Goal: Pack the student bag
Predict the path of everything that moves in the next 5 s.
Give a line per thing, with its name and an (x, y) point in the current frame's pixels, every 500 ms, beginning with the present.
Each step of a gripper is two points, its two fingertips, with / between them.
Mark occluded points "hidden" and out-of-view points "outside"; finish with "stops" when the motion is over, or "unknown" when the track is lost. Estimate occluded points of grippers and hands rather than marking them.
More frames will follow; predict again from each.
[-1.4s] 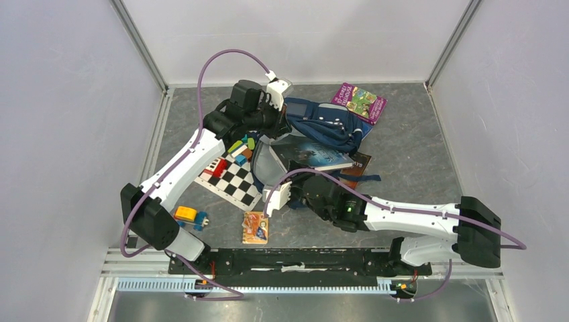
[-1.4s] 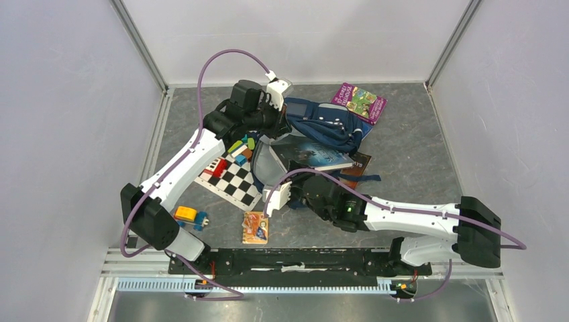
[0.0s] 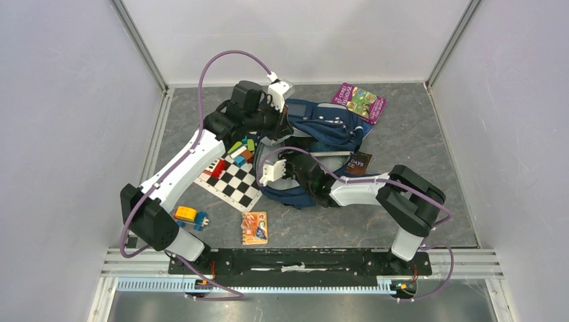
dark blue picture-cover book: (312, 147) (308, 152) (304, 157) (300, 161) stops
brown Three Days to See book: (350, 174) (350, 175) (350, 176) (350, 176) (350, 176) (350, 176) (350, 176) (349, 177) (347, 178) (344, 182) (341, 185)
robot's left gripper: (292, 130)/(292, 130) (292, 130)/(292, 130) (291, 131)/(291, 131) (285, 128)/(285, 128) (280, 131)/(280, 131) stops
robot's right gripper: (294, 149)/(294, 140) (293, 154)/(300, 134) (295, 163)/(308, 139) (329, 136)/(354, 121) (374, 122)/(395, 127) (367, 150)/(380, 156) (362, 155)/(373, 159) (361, 152)/(372, 154) (360, 156)/(368, 156) (366, 160)/(366, 160) (363, 167)/(363, 167)

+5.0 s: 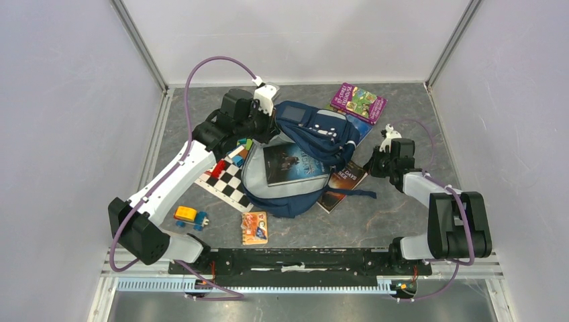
brown Three Days to See book: (341, 185) (339, 187) (338, 188) (335, 174) (332, 153) (330, 132) (327, 128) (324, 131) (322, 126) (325, 131) (344, 142)
robot's left gripper: (278, 130)/(278, 130) (278, 130)/(278, 130) (278, 130)/(278, 130) (278, 130)/(278, 130) (268, 124)/(288, 134) (295, 124)/(306, 141) (311, 134)/(316, 149) (316, 151)/(317, 152) (316, 148)/(317, 148) (320, 151)/(321, 157) (296, 163)/(308, 185)
robot's right gripper: (364, 167)/(364, 167) (360, 174)/(363, 175) (359, 173)/(361, 174) (354, 178)/(354, 178) (385, 155)/(385, 155) (374, 110)/(374, 110) (355, 115)/(355, 115) (349, 122)/(366, 106) (327, 146)/(335, 131) (332, 133)/(332, 132) (365, 133)/(366, 133)

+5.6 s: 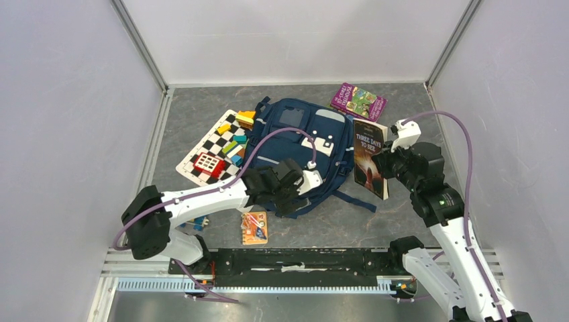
brown Three Days to See book: (371, 158) (368, 165) (371, 172) (360, 188) (346, 187) (333, 183) (319, 180) (313, 172) (307, 162) (301, 156) (299, 155)
robot's left gripper: (280, 182)/(290, 206) (288, 184)/(297, 206) (294, 180)/(299, 189) (310, 146)/(310, 146) (316, 137)/(316, 137) (317, 143)/(317, 143) (317, 145)/(317, 145) (311, 139)/(311, 139) (310, 138)/(310, 138) (309, 137)/(309, 137) (305, 136)/(305, 136)
robot's right gripper: (373, 155)/(374, 155) (371, 162)/(371, 162) (373, 168)/(374, 168) (364, 183)/(364, 182) (345, 202)/(346, 202) (336, 181)/(337, 181) (319, 173)/(319, 173) (315, 163)/(315, 164) (319, 158)/(319, 158) (307, 144)/(318, 152) (320, 145)/(343, 148)

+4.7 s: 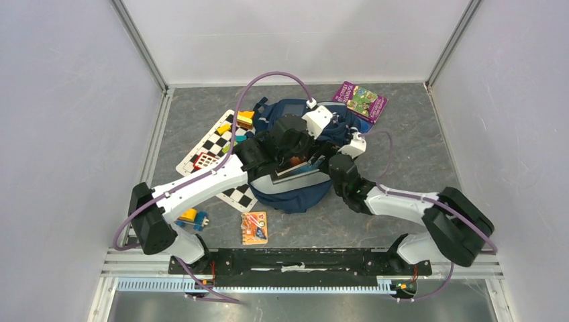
purple Treehouse book: (359, 102) (359, 102) (359, 102) (359, 102) (358, 102) (356, 102) (355, 102) (362, 111) (375, 122) (397, 116) (353, 116)
robot's left gripper: (309, 137)/(309, 137) (298, 130)/(298, 130) (295, 135)/(295, 135) (295, 135)/(295, 135) (295, 136)/(295, 136) (294, 135)/(294, 135) (294, 135)/(294, 135) (294, 135)/(294, 135) (282, 128)/(304, 141) (294, 127)/(316, 137) (309, 151)/(322, 151)
robot's right gripper: (311, 147)/(329, 154) (338, 149)/(363, 149) (372, 135)/(396, 139) (374, 107)/(393, 110) (376, 96)/(393, 101) (370, 91)/(382, 95) (366, 106)/(378, 106) (376, 111)/(376, 111) (393, 122)/(393, 122) (409, 117)/(409, 117) (368, 121)/(368, 121)

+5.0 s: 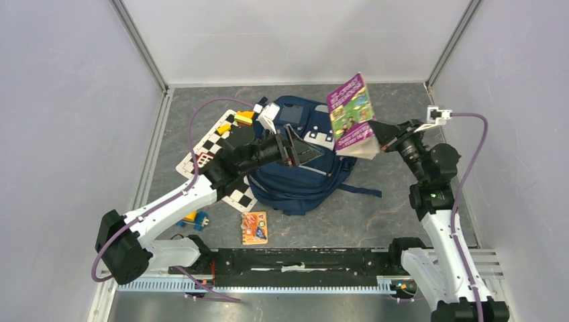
purple Treehouse book: (352, 116) (337, 123) (322, 130) (311, 141) (320, 156) (324, 154) (370, 144) (384, 145) (385, 147) (370, 166) (354, 186)
robot's left gripper: (309, 150)/(322, 151) (313, 155)/(323, 151) (317, 147)/(319, 146) (305, 163)/(307, 164) (305, 179)/(306, 182) (304, 169)/(309, 180) (291, 176)/(308, 195) (295, 184)/(308, 205) (295, 182)/(307, 200) (302, 183)/(303, 184) (312, 142)/(312, 142)
robot's right gripper: (372, 120)/(372, 120) (350, 124)/(350, 124) (345, 131)/(345, 131) (331, 147)/(347, 140) (324, 162)/(327, 148) (326, 159)/(327, 156) (366, 147)/(370, 146) (381, 149)/(386, 149) (382, 151)/(387, 151) (382, 153)/(387, 153) (362, 173)/(366, 172)

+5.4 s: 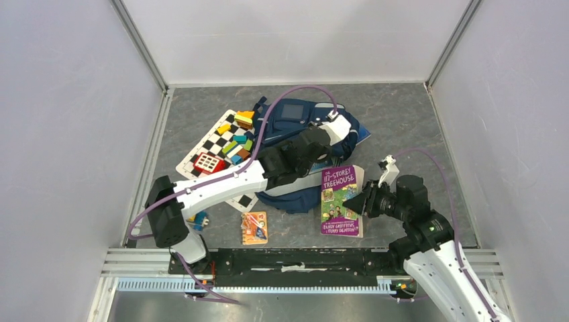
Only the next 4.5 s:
navy blue backpack: (304, 152) (304, 152) (304, 152) (304, 152) (302, 151) (302, 151) (302, 151) (301, 151) (299, 150) (292, 149)
dark blue picture-cover book: hidden hidden hidden hidden (299, 160) (299, 160) (299, 160) (298, 160) (295, 156) (288, 154)
brown Three Days to See book: hidden hidden hidden hidden hidden hidden hidden (297, 158) (293, 155) (287, 153)
purple Treehouse book: (342, 201) (332, 188) (322, 179) (316, 172) (311, 163) (310, 158) (308, 153) (306, 148) (301, 146) (294, 144)
robot's left gripper: (311, 134)/(311, 134) (311, 142)/(311, 142) (312, 144)/(312, 144) (314, 145)/(314, 145) (311, 142)/(311, 142) (311, 137)/(311, 137) (310, 138)/(310, 138) (303, 133)/(303, 133) (286, 120)/(286, 120) (274, 113)/(274, 113)
robot's right gripper: (344, 203)/(347, 203) (335, 191)/(337, 192) (324, 177)/(326, 179) (318, 169)/(321, 171) (313, 159)/(316, 160) (312, 147)/(314, 149) (306, 136)/(318, 144) (322, 151)/(339, 155) (351, 148)/(375, 146) (340, 159)/(356, 146)

